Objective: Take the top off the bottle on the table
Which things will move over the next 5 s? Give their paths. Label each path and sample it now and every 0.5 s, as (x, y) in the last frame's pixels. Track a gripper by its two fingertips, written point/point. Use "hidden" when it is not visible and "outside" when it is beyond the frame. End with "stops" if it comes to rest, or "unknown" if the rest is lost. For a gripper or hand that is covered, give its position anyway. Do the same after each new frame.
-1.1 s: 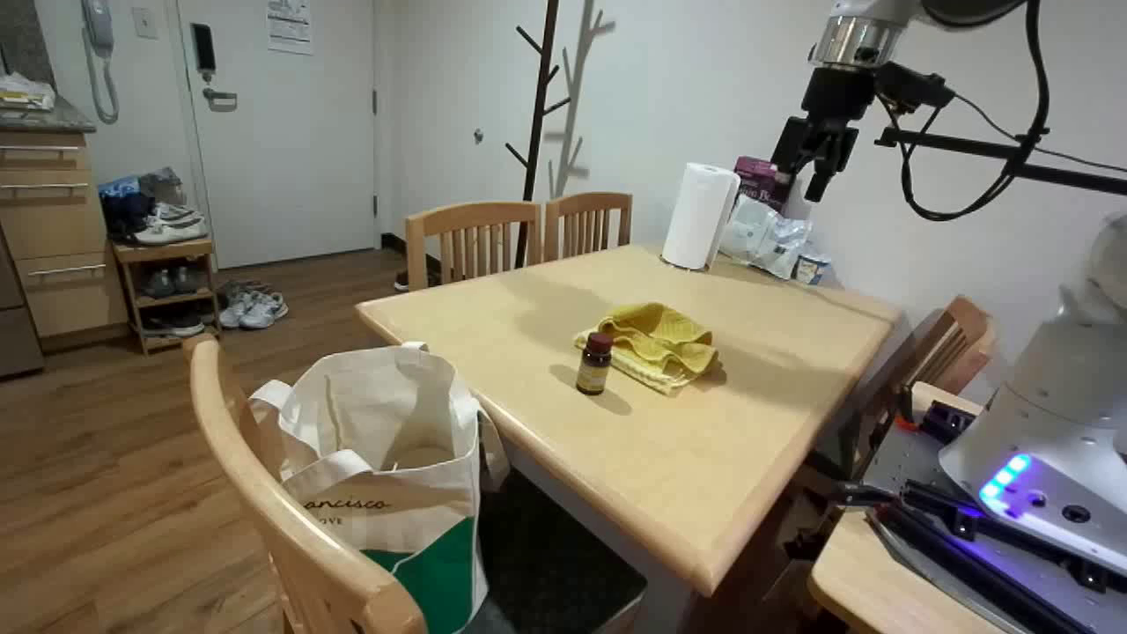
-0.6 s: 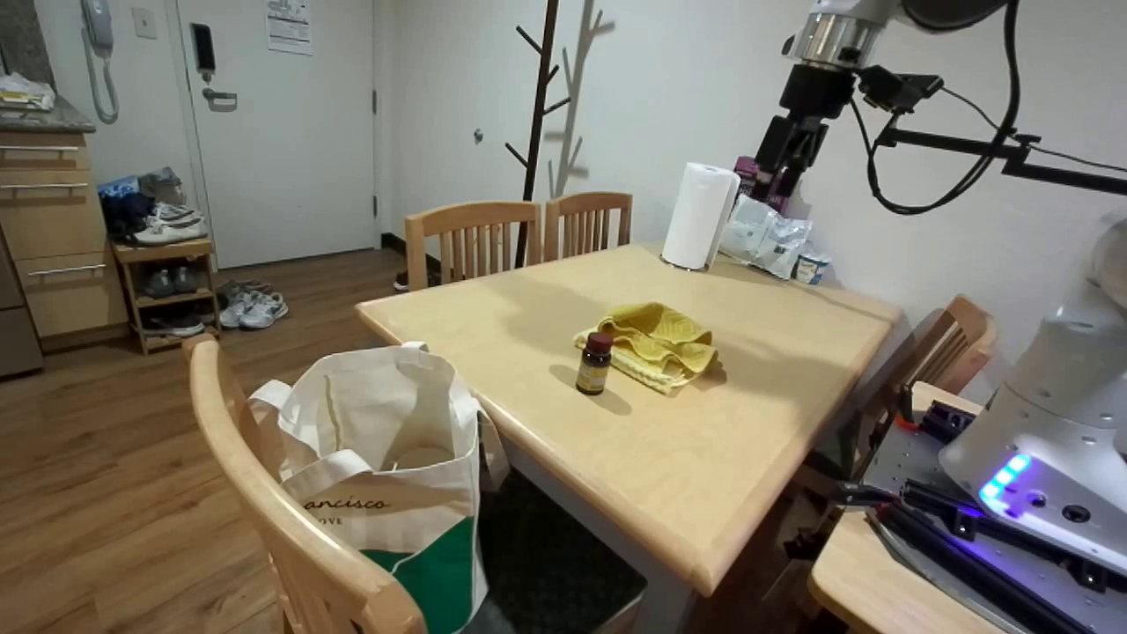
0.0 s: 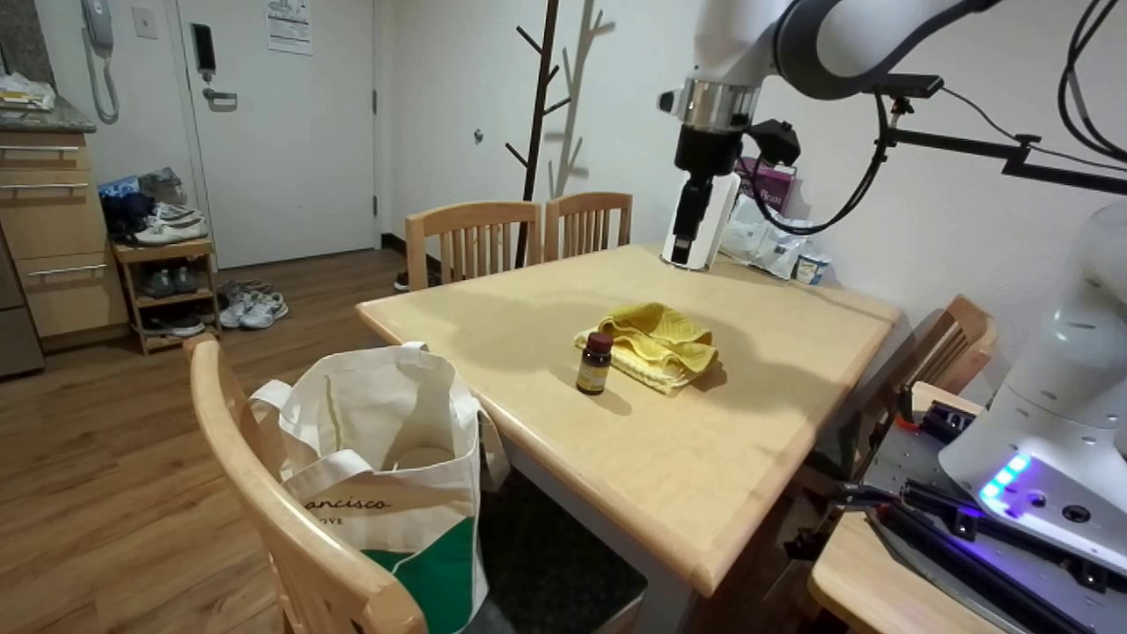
gripper: (689, 239)/(679, 261) (658, 247)/(650, 268) (644, 295)/(626, 312) (637, 312)/(614, 336) (633, 319)/(608, 348) (605, 313)/(582, 339) (601, 324)/(577, 343) (609, 332)/(586, 349) (611, 345)/(595, 357) (619, 341)/(595, 360) (613, 319)/(589, 337)

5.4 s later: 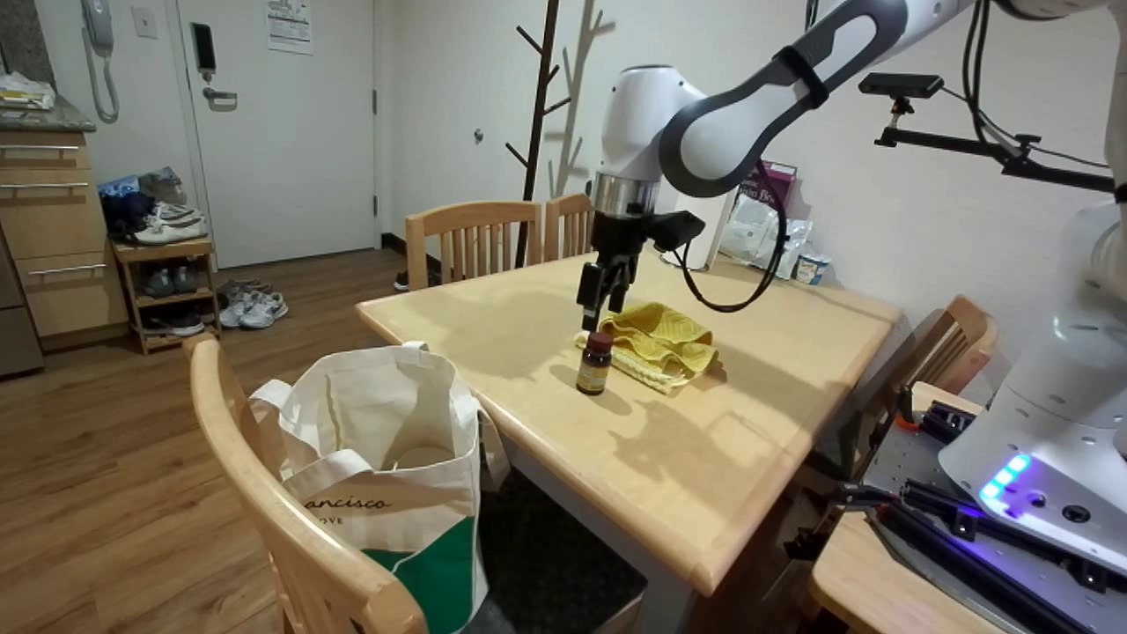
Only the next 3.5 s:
dark red bottle cap: (599, 342) (599, 342) (599, 342) (600, 343) (613, 343) (623, 349) stops
small brown bottle with yellow label: (593, 368) (593, 368) (593, 368) (584, 370) (570, 372) stops
gripper: (614, 312)/(590, 330) (617, 318)/(593, 336) (615, 333)/(597, 348) (608, 343)/(601, 349) (605, 348)/(605, 348) (618, 336)/(608, 345) (651, 285)/(633, 303) (654, 283)/(636, 302)

